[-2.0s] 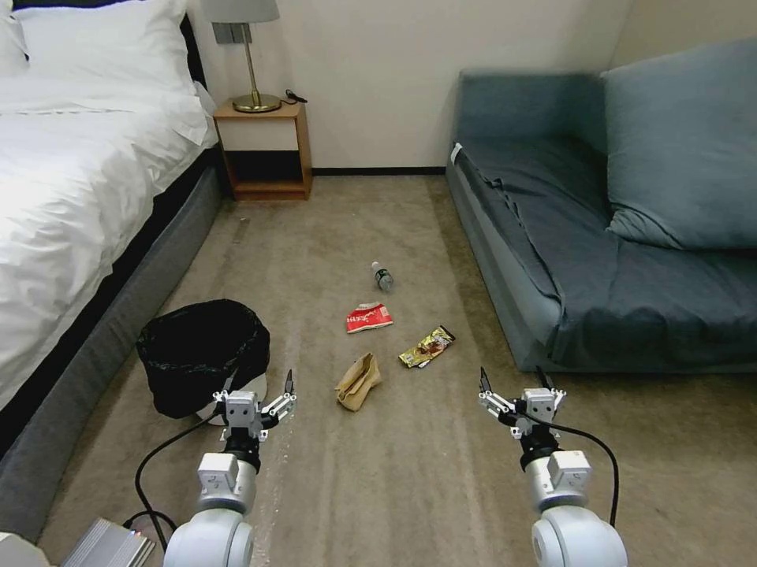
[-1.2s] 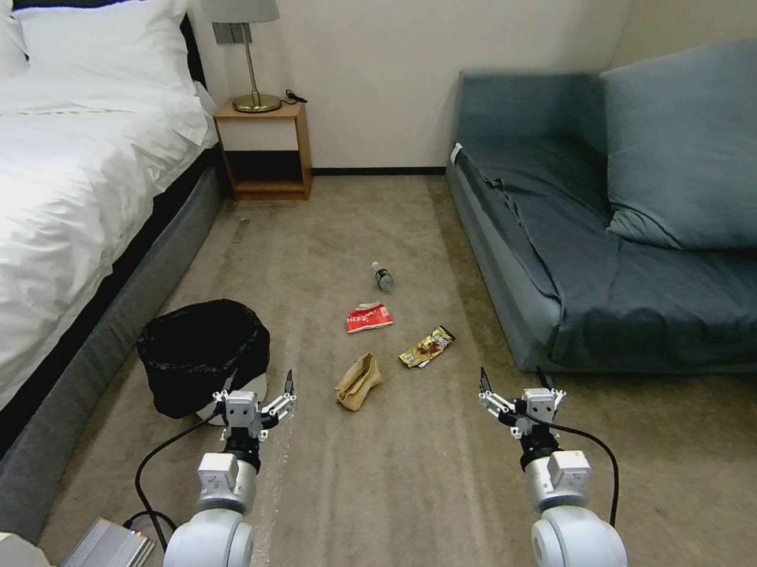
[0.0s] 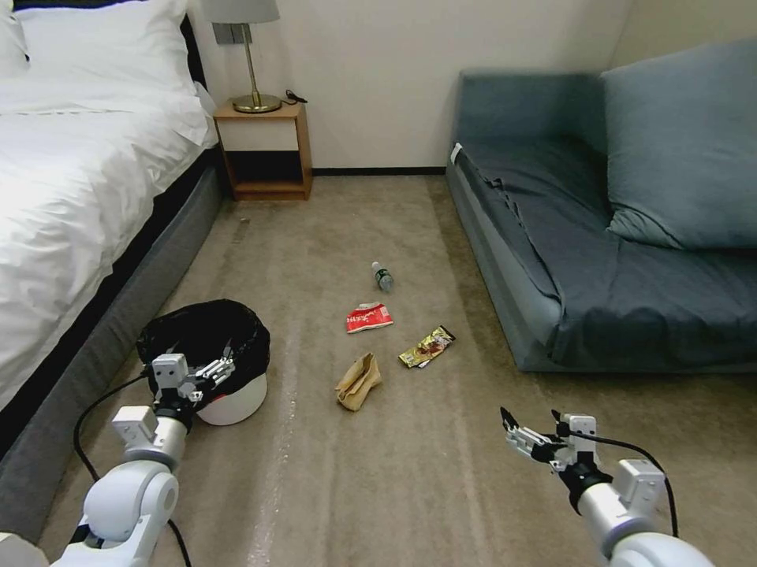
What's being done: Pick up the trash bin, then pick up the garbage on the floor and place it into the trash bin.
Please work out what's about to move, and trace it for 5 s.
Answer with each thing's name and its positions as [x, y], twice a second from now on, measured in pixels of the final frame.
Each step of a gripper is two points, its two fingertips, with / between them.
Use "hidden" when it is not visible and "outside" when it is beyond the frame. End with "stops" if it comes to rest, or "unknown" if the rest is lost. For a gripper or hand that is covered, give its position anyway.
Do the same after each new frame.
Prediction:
robot's left gripper: [183, 345]/[234, 343] [206, 337]/[257, 335] [173, 347]/[225, 341] [133, 344]/[186, 327] [97, 340]/[153, 326] [78, 337]/[134, 323] [107, 342]/[157, 325] [143, 350]/[188, 336] [125, 361]/[173, 347] [132, 368]/[176, 356] [143, 364]/[164, 359]
robot's right gripper: [554, 415]/[503, 413] [563, 408]/[513, 406] [570, 401]/[520, 399] [577, 412]/[526, 410] [580, 421]/[529, 419] [564, 425]/[515, 424] [552, 440]/[504, 439] [555, 463]/[507, 463] [553, 456]/[505, 456] [531, 449]/[484, 450] [543, 449]/[495, 449]

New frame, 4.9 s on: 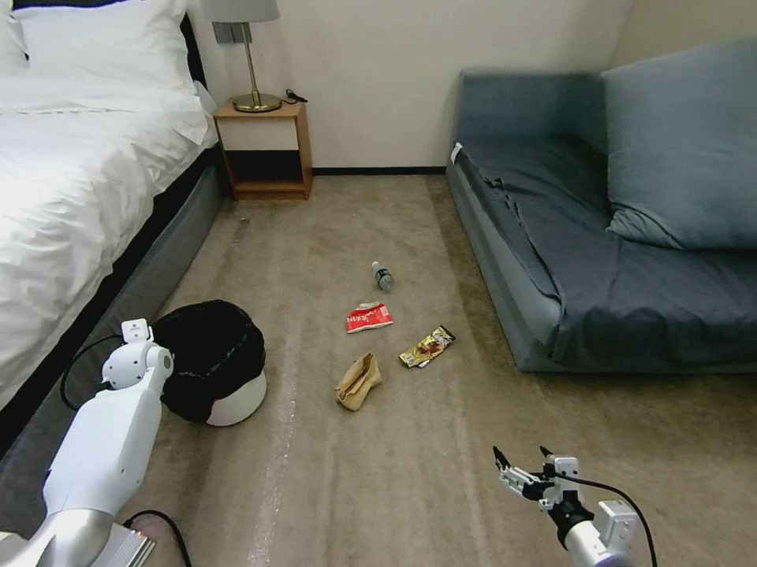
white trash bin with black liner: [207, 361] [203, 351] [196, 348] [188, 337] [189, 323] stops
brown paper bag: [358, 382] [358, 382] [358, 382] [358, 382] [358, 382] [358, 382] [358, 382] [358, 387] [358, 402] [356, 420] [356, 443]
yellow snack wrapper: [427, 347] [427, 347] [427, 347] [427, 347] [427, 347] [427, 347] [427, 347] [428, 352] [430, 364] [432, 378] [435, 397]
robot's left gripper: [142, 365]/[166, 359] [146, 351]/[151, 349] [145, 331]/[147, 331] [134, 311]/[137, 310] [131, 296]/[133, 296] stops
robot's right gripper: [542, 450]/[495, 450] [543, 444]/[496, 443] [553, 456]/[506, 457] [548, 450]/[501, 457] [513, 408]/[470, 416] [505, 411]/[462, 418] [500, 417]/[458, 426] [502, 416]/[460, 426] [501, 419]/[460, 430] stops

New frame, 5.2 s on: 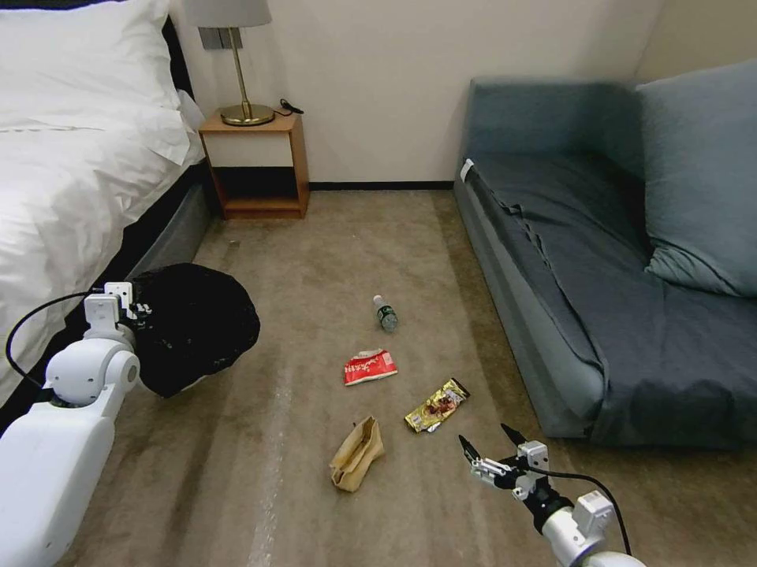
white trash bin with black liner: [192, 327] [195, 331] [195, 328] [211, 332] [221, 351] [215, 347] [213, 344] [218, 345] [229, 348] [244, 354] [260, 360]
brown paper bag: [356, 454] [355, 478] [354, 502] [354, 506] [354, 506] [351, 506] [350, 502] [357, 487] [365, 444] [370, 373] [374, 301]
yellow snack wrapper: [436, 406] [440, 425] [442, 444] stops
robot's left gripper: [135, 302]/[138, 302] [139, 305]/[142, 305] [138, 304]/[141, 304] [155, 306]/[158, 306] [168, 325]/[171, 325] [167, 323]/[170, 323] [158, 318]/[160, 318] [169, 320]/[171, 320] [168, 324]/[171, 324] [188, 333]/[191, 333] [211, 342]/[213, 342]
robot's right gripper: [503, 427]/[461, 438] [498, 430]/[456, 442] [486, 428]/[446, 440] [451, 426]/[417, 445] [406, 440]/[377, 461] [379, 465]/[348, 486] [367, 488]/[345, 503] [366, 478]/[361, 481] [372, 444]/[372, 444] [400, 341]/[400, 341] [410, 272]/[410, 272]

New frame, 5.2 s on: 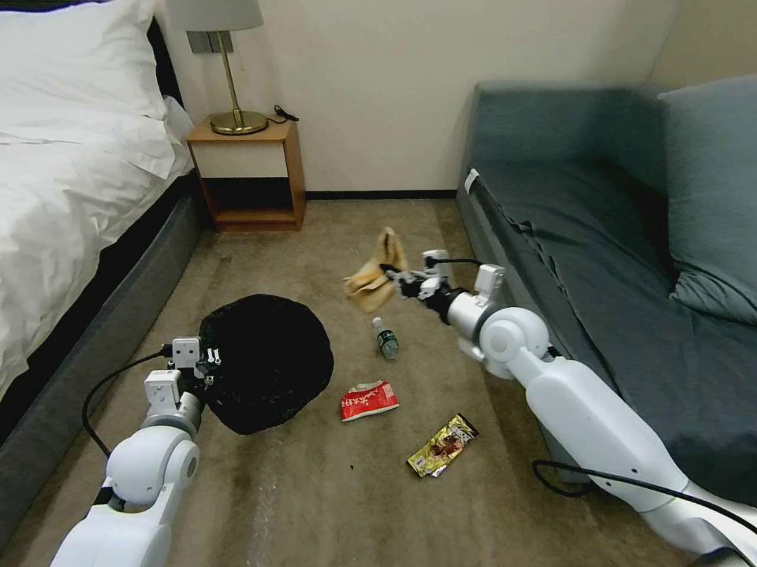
white trash bin with black liner: [266, 363] [278, 365] [283, 369] [286, 371] [286, 373] [285, 374] [284, 375] stops
brown paper bag: [376, 273] [307, 325] [283, 342] [289, 351] [280, 377] [275, 383] stops
robot's left gripper: [210, 339]/[213, 339] [225, 340]/[227, 340] [231, 343]/[234, 343] [234, 346]/[237, 346] [234, 347]/[236, 347] [230, 348]/[232, 348] [231, 350]/[233, 351] [232, 347]/[234, 347] [234, 350]/[236, 350] stops
robot's right gripper: [382, 267]/[382, 267] [311, 316]/[311, 316] [281, 332]/[281, 332] [292, 334]/[273, 342] [305, 329]/[269, 346] [379, 307]/[346, 318] [464, 339]/[431, 349] [471, 393]/[437, 402] [467, 417]/[433, 427] [470, 424]/[436, 434] [468, 428]/[436, 439]

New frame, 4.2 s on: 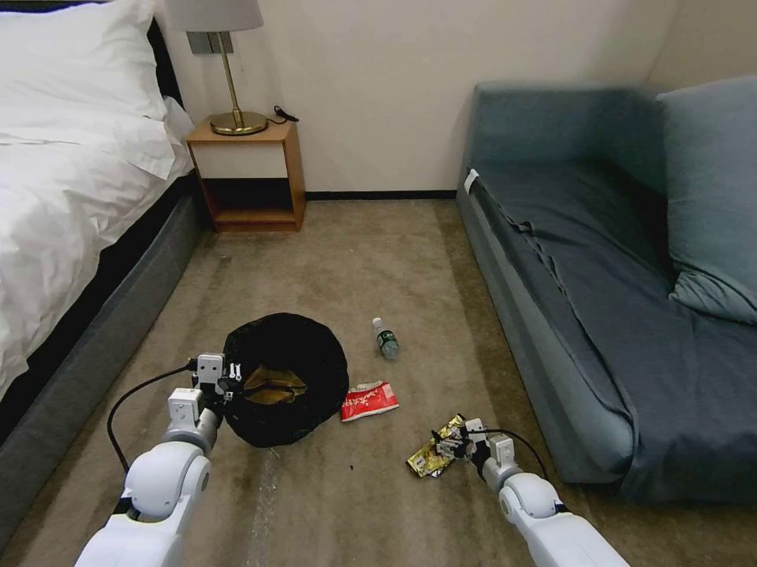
robot's right gripper: [466, 422]/[432, 432] [470, 424]/[437, 435] [464, 430]/[438, 439] [457, 442]/[448, 446] [456, 447]/[456, 447] [459, 435]/[459, 435] [464, 443]/[448, 443] [473, 453]/[441, 450] [470, 455]/[437, 451] [460, 453]/[428, 450] [457, 451]/[425, 448]

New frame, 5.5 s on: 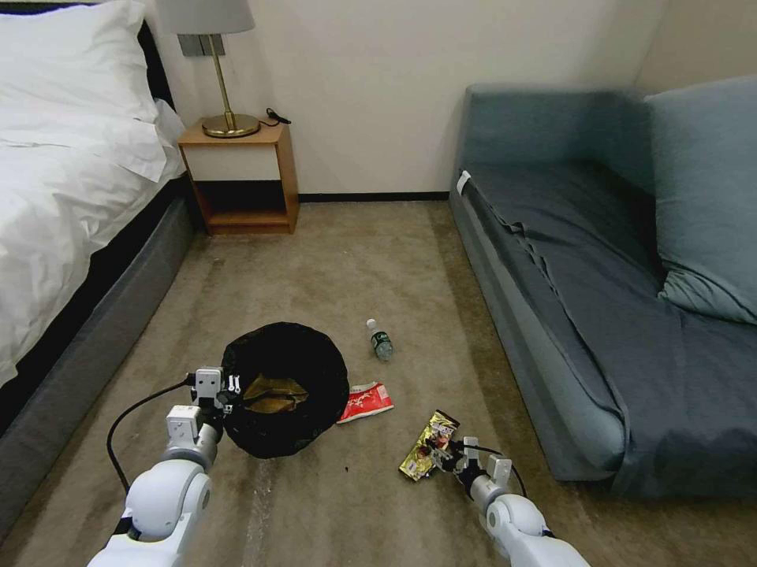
white trash bin with black liner: [285, 390] [286, 390] [289, 389] [292, 388] [296, 387] [299, 386] [307, 387] [315, 388] [321, 388] [315, 384] [292, 376]
brown paper bag: [274, 395] [277, 396] [279, 393] [282, 393] [285, 392] [289, 391] [295, 392] [302, 393] [307, 393] [302, 390] [278, 383]
yellow snack wrapper: [429, 445] [418, 452] [421, 455] [424, 431] [427, 408] [429, 384] [392, 386] [354, 388] [325, 394] [326, 409] [303, 400]
robot's left gripper: [233, 362]/[236, 362] [234, 364]/[237, 364] [236, 363]/[238, 363] [237, 366]/[239, 366] [241, 364]/[243, 364] [246, 360]/[249, 360] [255, 359]/[257, 359] [262, 364]/[264, 364] [271, 365]/[274, 365] [266, 360]/[268, 360] [227, 353]/[230, 352]
robot's right gripper: [445, 452]/[424, 451] [433, 458]/[430, 457] [433, 460]/[433, 460] [437, 450]/[437, 450] [441, 427]/[441, 427] [447, 378]/[447, 378] [397, 338]/[397, 338] [354, 361]/[353, 361] [350, 377]/[342, 381] [389, 350]/[358, 360] [440, 349]/[403, 357]

